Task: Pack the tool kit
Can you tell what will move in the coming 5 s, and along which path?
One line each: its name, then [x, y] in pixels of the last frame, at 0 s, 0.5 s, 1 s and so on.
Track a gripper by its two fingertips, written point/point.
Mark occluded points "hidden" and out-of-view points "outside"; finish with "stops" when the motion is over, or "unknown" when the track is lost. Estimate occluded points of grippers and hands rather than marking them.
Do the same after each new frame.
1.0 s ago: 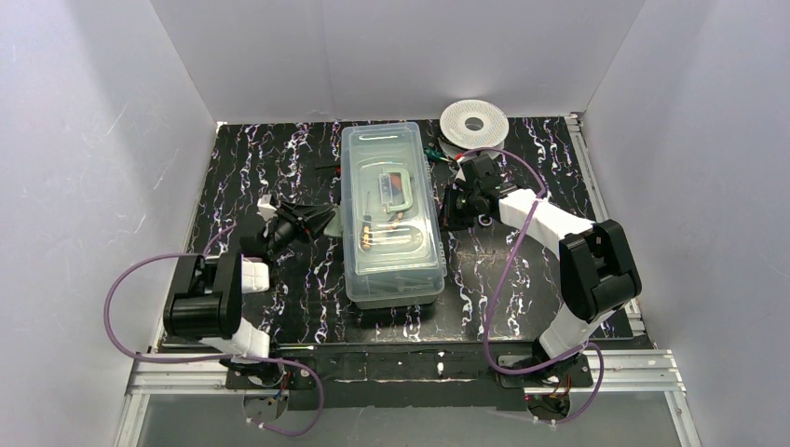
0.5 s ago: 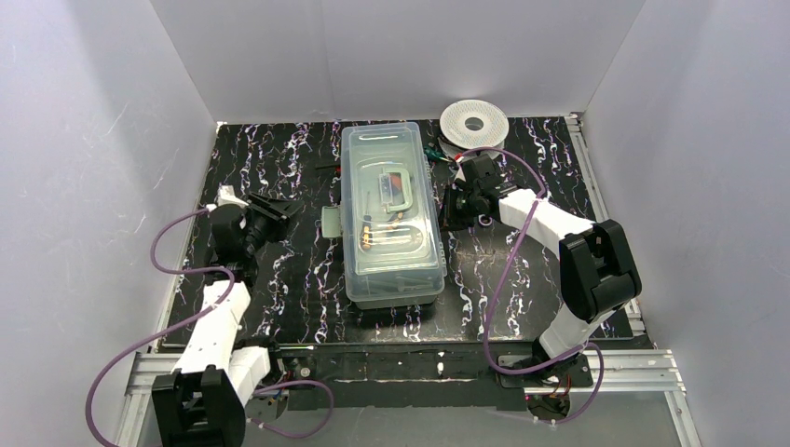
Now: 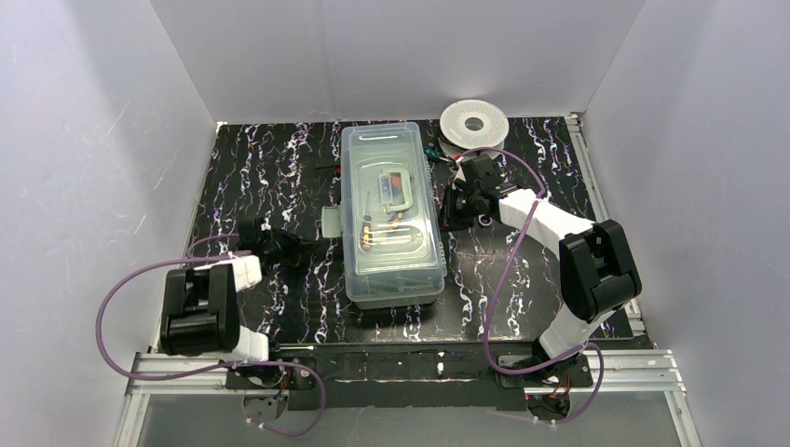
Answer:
left gripper: [316, 242]/[315, 248] [325, 221]/[325, 232] [332, 225]/[329, 233] [338, 220]/[336, 229] [344, 214]/[343, 224] [347, 218]/[342, 227] [348, 222]/[342, 230] [350, 222]/[347, 233] [339, 218]/[340, 233] [323, 212]/[328, 234] [315, 216]/[318, 245]
right gripper: [443, 215]/[444, 227] [443, 215]/[444, 227] [443, 215]/[444, 227] [446, 217]/[447, 230] [449, 220]/[451, 232] [451, 220]/[452, 232] [452, 220]/[453, 232] [452, 220]/[453, 232] [469, 214]/[466, 232] [492, 207]/[484, 233] [504, 222]/[499, 244]

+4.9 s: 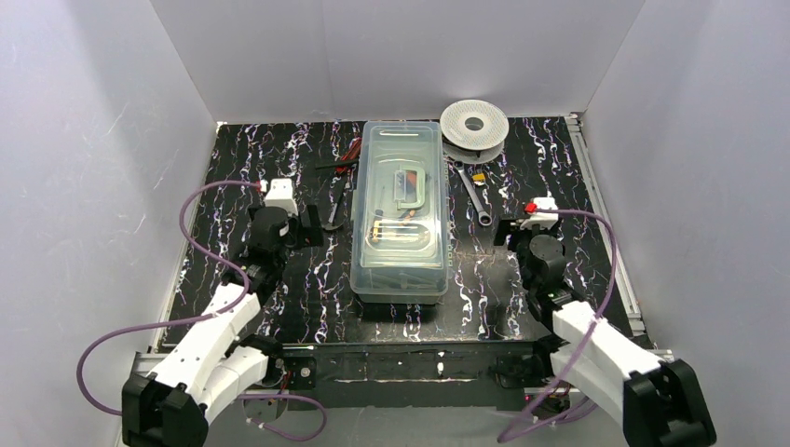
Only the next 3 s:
left gripper: [315, 215]/[318, 243] [316, 222]/[318, 249] [315, 225]/[317, 251] [309, 216]/[312, 243] [303, 223]/[308, 249] [299, 221]/[305, 246] [296, 219]/[304, 245]
right gripper: [501, 222]/[496, 245] [514, 219]/[510, 241] [523, 218]/[516, 240] stops

